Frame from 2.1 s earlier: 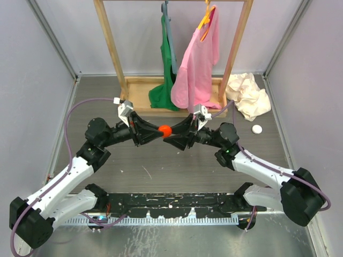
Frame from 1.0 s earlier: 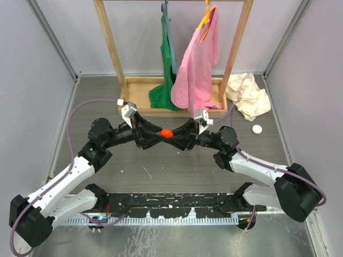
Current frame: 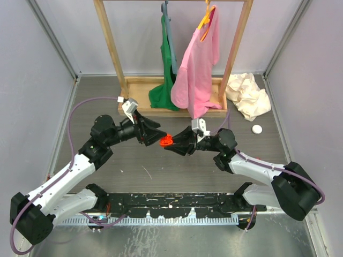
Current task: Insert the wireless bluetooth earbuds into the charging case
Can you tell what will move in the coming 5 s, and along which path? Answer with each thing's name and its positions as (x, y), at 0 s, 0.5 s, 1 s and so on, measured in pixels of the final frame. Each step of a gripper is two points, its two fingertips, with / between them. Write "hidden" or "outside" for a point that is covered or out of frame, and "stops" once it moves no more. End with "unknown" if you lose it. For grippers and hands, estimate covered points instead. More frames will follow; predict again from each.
orange charging case: (166, 140) (169, 140) (172, 140) stops
orange earbud: hidden hidden hidden (102, 144) (102, 144) (102, 144) (102, 144) (106, 145) (123, 148) (130, 149) (131, 149)
robot's left gripper: (160, 125)/(166, 132) (153, 126)/(164, 132) (127, 133)/(144, 131) (104, 138)/(120, 132) (96, 139)/(110, 133) (97, 144)/(105, 139) (99, 144)/(105, 140) (105, 144)/(108, 143) (122, 147)/(124, 146) (130, 150)/(134, 148) (130, 152)/(137, 149)
robot's right gripper: (165, 147)/(165, 141) (167, 148)/(168, 142) (172, 147)/(173, 142) stops

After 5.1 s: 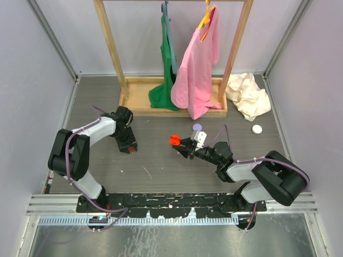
orange earbud: (131, 149) (131, 149) (131, 149) (132, 149) (134, 151) (142, 144) (151, 137) (162, 139) (168, 141) hidden hidden
robot's left gripper: (129, 152)/(136, 150) (126, 143)/(133, 142) (128, 148)/(134, 147) (129, 148)/(134, 148) (132, 151)/(135, 151) (139, 142)/(142, 141) (148, 133)/(151, 133) (161, 135)/(162, 136) (167, 139)/(168, 142) (172, 143)/(173, 146) (172, 142)/(173, 145)

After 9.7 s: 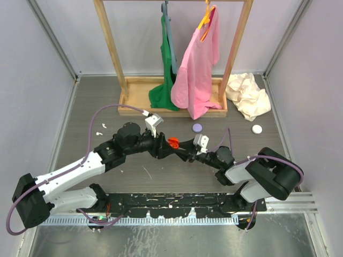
robot's left gripper: (170, 146)/(176, 151) (173, 150)/(177, 156) (168, 145)/(174, 152) (170, 144)/(177, 151) (172, 147)/(178, 153) (177, 147)/(183, 153) (172, 143)/(179, 151) (161, 142)/(168, 151) (161, 142)/(167, 151) (163, 140)/(167, 150) (166, 141)/(169, 149)

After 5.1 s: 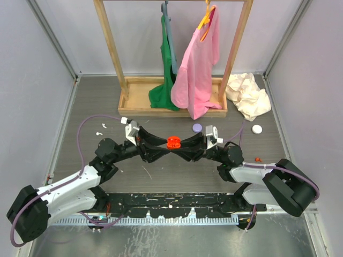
orange charging case: (174, 142) (173, 141) (172, 142) (170, 142) (169, 142) (169, 142) (168, 143) (167, 144) (167, 144) (164, 146) (162, 147)
robot's left gripper: (167, 141)/(169, 149) (168, 142)/(170, 147) (168, 143)/(169, 146) (166, 143)/(166, 146) (164, 143)/(165, 146) (166, 143)/(167, 149) (165, 143)/(167, 149) (166, 146)/(167, 151) (166, 147)/(167, 151) (162, 148)/(163, 152) (159, 149)/(161, 153)
robot's right gripper: (171, 149)/(172, 144) (171, 148)/(171, 143) (171, 148)/(171, 143) (170, 149)/(170, 143) (170, 149)/(170, 144) (169, 149)/(170, 144) (169, 150)/(169, 145) (168, 151)/(168, 146) (168, 151)/(168, 147) (171, 154)/(173, 139) (179, 140)/(193, 131)

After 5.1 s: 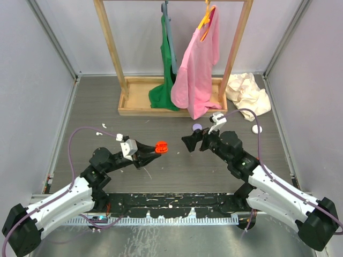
orange earbud: hidden hidden hidden (258, 160) hidden hidden (254, 160) (244, 155) (239, 153) stops
robot's right gripper: (183, 138)/(198, 132) (217, 138)/(234, 146) (247, 140)/(260, 153) (253, 143)/(263, 156) (251, 147)/(260, 161) (251, 151)/(259, 162) (253, 154)/(258, 161) (243, 150)/(246, 154) (238, 152)/(242, 155) stops

